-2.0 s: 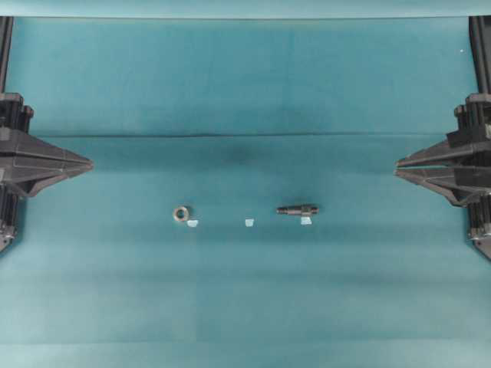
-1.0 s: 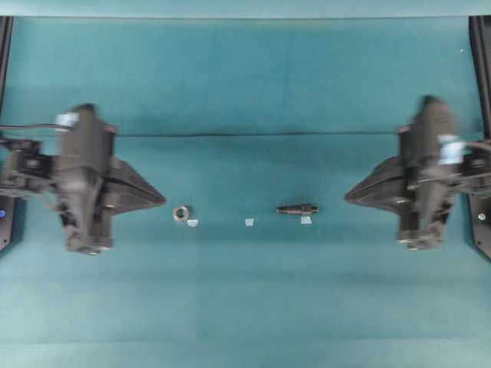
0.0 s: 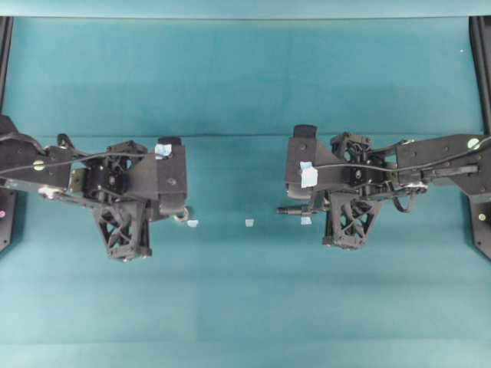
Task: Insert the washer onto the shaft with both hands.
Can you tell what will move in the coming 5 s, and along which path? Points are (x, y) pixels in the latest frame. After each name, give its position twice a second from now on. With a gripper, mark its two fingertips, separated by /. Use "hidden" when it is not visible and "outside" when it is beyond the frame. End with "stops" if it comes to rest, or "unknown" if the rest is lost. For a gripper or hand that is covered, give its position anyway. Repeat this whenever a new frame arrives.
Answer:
robot's left gripper: (173, 215)/(173, 216) (171, 211)/(171, 212) (173, 192)/(176, 237) (178, 190)/(181, 234) (187, 192)/(189, 234) (186, 192)/(188, 234) (186, 192)/(188, 234) (185, 192)/(187, 234) (185, 193)/(187, 234) (185, 202)/(186, 224) (184, 206)/(185, 222)
robot's right gripper: (313, 205)/(313, 205) (313, 206)/(314, 196) (311, 222)/(315, 171) (304, 223)/(306, 173) (304, 225)/(306, 177) (309, 228)/(310, 180) (307, 229)/(308, 182) (307, 237)/(307, 189) (307, 234)/(308, 190) (310, 214)/(310, 207) (310, 214)/(310, 207)

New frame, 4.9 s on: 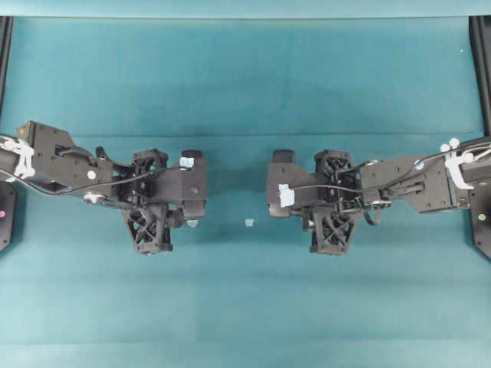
metal washer: (181, 214) (180, 213) (179, 213) (178, 212) (180, 210) (188, 201) (199, 193) (222, 189) (248, 188) (252, 192) (255, 197)
dark threaded shaft: (298, 210) (298, 210) (296, 206) (298, 200) (304, 196) (314, 195) (322, 194) (323, 194) (318, 196) (299, 206) (294, 207)
robot's left gripper: (185, 206)/(185, 222) (183, 207)/(184, 223) (181, 207)/(182, 223) (181, 207)/(182, 223) (184, 205)/(185, 221) (196, 191)/(197, 209) (199, 184)/(200, 203) (222, 179)/(223, 199) (255, 177)/(256, 196) (257, 181)/(259, 200) (260, 190)/(261, 208)
robot's right gripper: (310, 214)/(310, 207) (310, 213)/(310, 208) (309, 207)/(309, 203) (308, 205)/(308, 200) (313, 197)/(313, 193) (317, 198)/(317, 193) (334, 200)/(334, 195) (335, 200)/(335, 195) (331, 200)/(331, 195) (311, 211)/(311, 206) (301, 214)/(301, 210)

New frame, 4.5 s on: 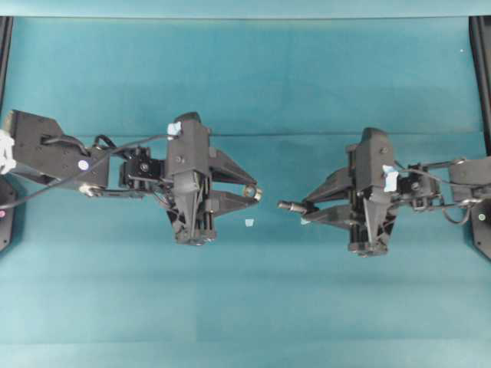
metal washer: (252, 192) (256, 197) (259, 202) (262, 204) (266, 203) (271, 206) (276, 207) (280, 207) (282, 208) (281, 208) (279, 211)
dark threaded shaft: (298, 207) (293, 207) (289, 208) (286, 208) (286, 208) (282, 208) (279, 207) (277, 207) stops
robot's left gripper: (257, 182)/(258, 201) (260, 191)/(261, 210) (262, 196)/(263, 214) (266, 195)/(267, 214) (270, 193)/(271, 211) (271, 196)/(272, 214) (280, 197)/(281, 216) (283, 199)/(284, 217) (285, 199)/(286, 217) (285, 184)/(288, 233) (265, 184)/(267, 234)
robot's right gripper: (310, 212)/(310, 207) (301, 215)/(301, 210) (300, 215)/(300, 210) (297, 214)/(297, 209) (297, 214)/(297, 209) (294, 214)/(294, 209) (288, 214)/(288, 209) stops

